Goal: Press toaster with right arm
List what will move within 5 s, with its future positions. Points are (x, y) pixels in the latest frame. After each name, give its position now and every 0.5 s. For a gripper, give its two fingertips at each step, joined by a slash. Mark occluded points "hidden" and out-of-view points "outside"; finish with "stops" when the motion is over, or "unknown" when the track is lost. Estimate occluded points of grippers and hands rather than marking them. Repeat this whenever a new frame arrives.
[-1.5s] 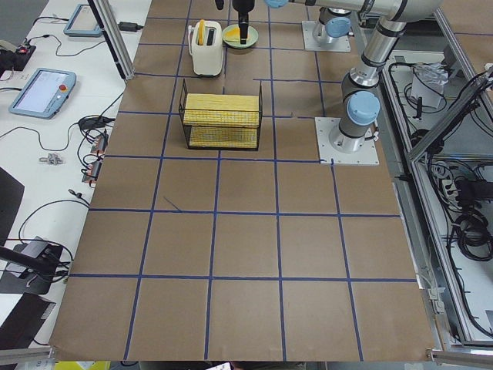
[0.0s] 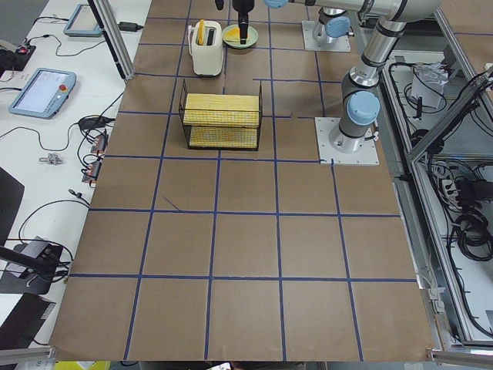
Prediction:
left gripper: outside outside (208, 19)/(210, 19) (207, 20)/(209, 20) (206, 23)/(209, 23) (206, 27)/(208, 27) (206, 30)/(208, 30) stops

